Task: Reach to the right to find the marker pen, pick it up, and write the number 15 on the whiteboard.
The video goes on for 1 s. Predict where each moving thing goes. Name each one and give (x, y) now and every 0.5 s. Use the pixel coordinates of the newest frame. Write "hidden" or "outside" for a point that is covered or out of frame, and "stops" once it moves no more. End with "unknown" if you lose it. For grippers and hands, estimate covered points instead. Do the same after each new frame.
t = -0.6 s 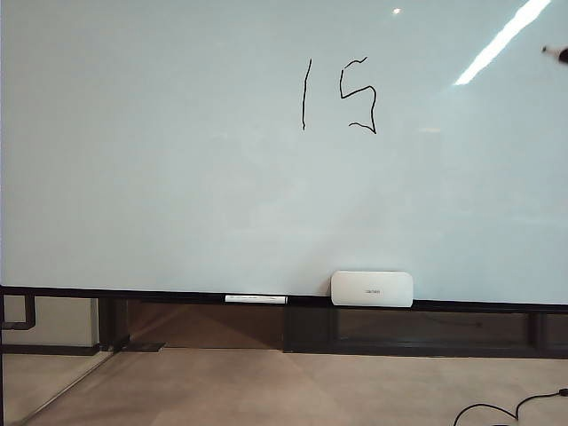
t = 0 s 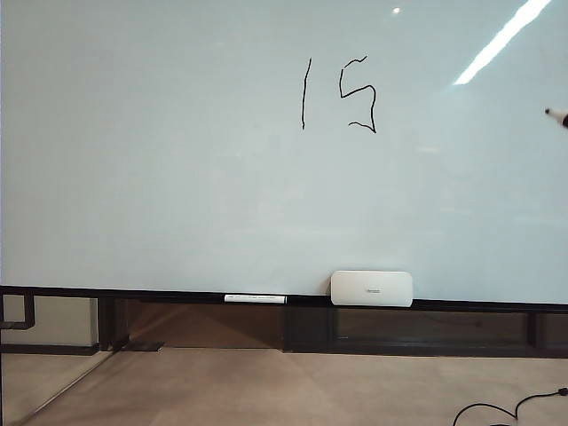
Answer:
black-tipped marker pen: (559, 117) (561, 102) (562, 97)

